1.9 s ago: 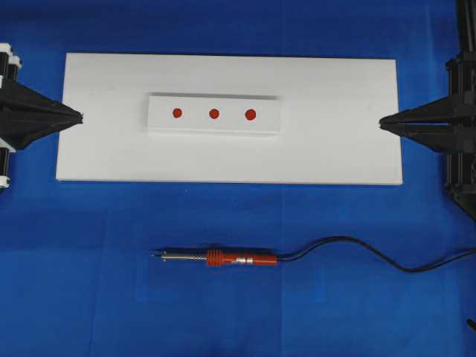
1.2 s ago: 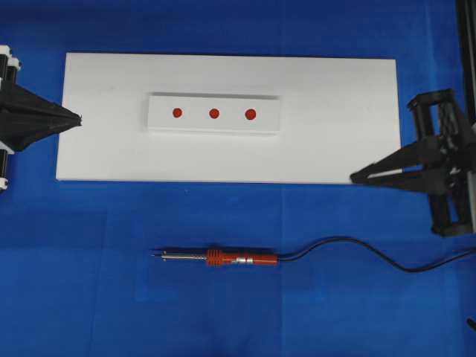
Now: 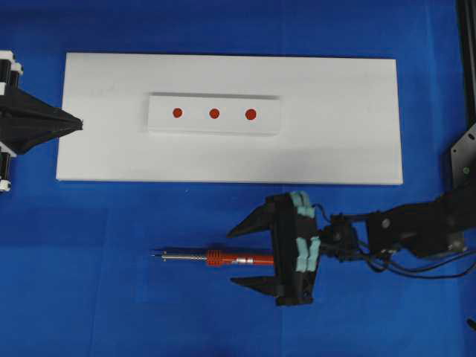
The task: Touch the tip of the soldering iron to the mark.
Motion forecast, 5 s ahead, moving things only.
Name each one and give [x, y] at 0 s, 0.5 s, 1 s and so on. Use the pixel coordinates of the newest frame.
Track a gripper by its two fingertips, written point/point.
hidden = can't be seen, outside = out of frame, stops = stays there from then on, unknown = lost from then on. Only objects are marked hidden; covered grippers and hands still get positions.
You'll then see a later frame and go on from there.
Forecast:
red-handled soldering iron: [217, 258] [217, 258] [222, 252] [226, 246] [234, 236] [235, 206] [237, 123] [239, 96] [251, 99] [258, 102] [259, 103]
robot's right gripper: [233, 284]/[233, 236] [225, 283]/[231, 241] [229, 264]/[229, 258] [234, 262]/[234, 256] [251, 242]/[251, 234] [249, 213]/[248, 206] [250, 127]/[250, 120] [253, 102]/[254, 95] [261, 105]/[261, 99] [271, 108]/[272, 102] [271, 108]/[272, 102]

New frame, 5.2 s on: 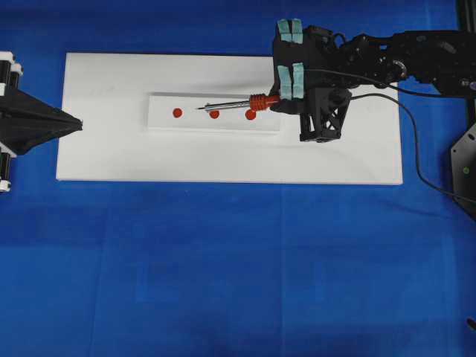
red-handled soldering iron: [259, 103] [247, 104] [234, 106] [234, 106] [234, 107] [234, 107] [235, 105] [235, 96] [250, 93] [270, 97] [280, 99]
robot's right gripper: [271, 107]/[271, 100] [257, 108]/[257, 101] [244, 110]/[245, 104] [244, 110]/[244, 104] [244, 111]/[245, 105] [245, 112]/[245, 106] [245, 112]/[245, 106] [247, 97]/[247, 90] [251, 97]/[251, 90] [289, 104]/[289, 98] [293, 105]/[293, 98]

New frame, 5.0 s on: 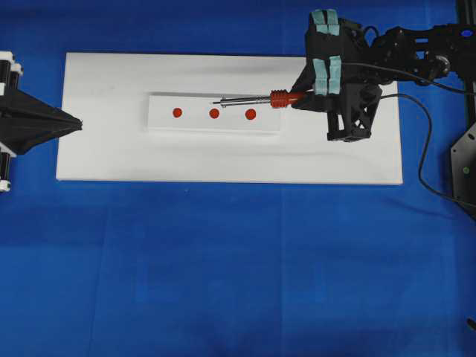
red-handled soldering iron: [280, 99] [280, 99] [279, 100] [274, 106] [274, 107] [274, 109] [274, 109] [274, 109] [274, 109] [278, 104] [281, 95]
robot's right gripper: [293, 105]/[293, 98] [293, 104]/[293, 98] [292, 106]/[292, 100] [285, 113]/[285, 107] [285, 113]/[285, 107] [285, 114]/[286, 108] [285, 114]/[286, 108] [286, 115]/[287, 109] [286, 115]/[287, 109] [288, 111]/[289, 105] [295, 100]/[295, 93]

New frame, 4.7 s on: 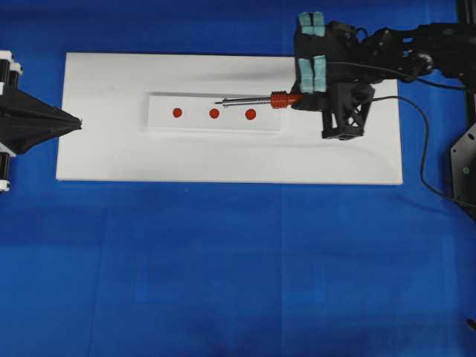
red-handled soldering iron: [280, 100] [282, 92] [295, 92] [310, 94] [320, 97] [320, 97] [319, 98] [314, 110] [310, 114] stops
robot's right gripper: [292, 105]/[293, 99] [295, 98]/[295, 92] [298, 93]/[299, 86] [327, 101]/[328, 94] [333, 103]/[333, 97] [333, 103]/[333, 97] [333, 103]/[333, 97] [325, 117]/[326, 111] [320, 121]/[321, 115] stops

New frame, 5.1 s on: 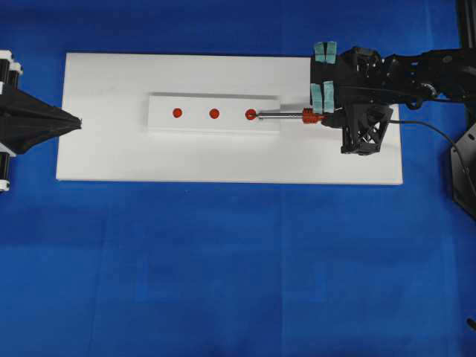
red-handled soldering iron: [310, 116] [310, 116] [313, 104] [324, 90] [323, 112] [312, 156] [298, 205] [275, 235] [239, 241] [206, 247] [207, 253]
robot's right gripper: [322, 122]/[323, 117] [322, 122]/[323, 117] [321, 111]/[322, 105] [338, 95]/[339, 88] [336, 113]/[337, 106] [343, 203]/[343, 196] [334, 245]/[335, 237] [275, 231]/[276, 224] [227, 236]/[227, 229] [220, 251]/[221, 244] [223, 264]/[223, 257]

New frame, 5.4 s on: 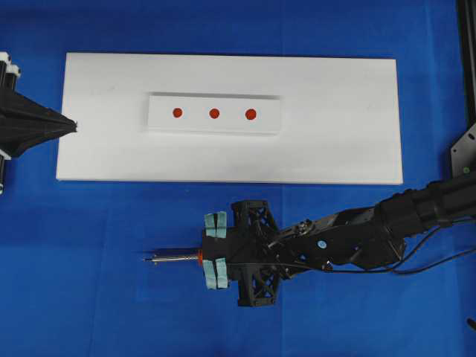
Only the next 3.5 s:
robot's right gripper: [222, 264]/[223, 258] [221, 280]/[224, 239] [224, 277]/[229, 227] [232, 265]/[239, 212] [228, 167]/[241, 118] [256, 144]/[270, 94] [346, 133]/[358, 79] [403, 139]/[412, 89]

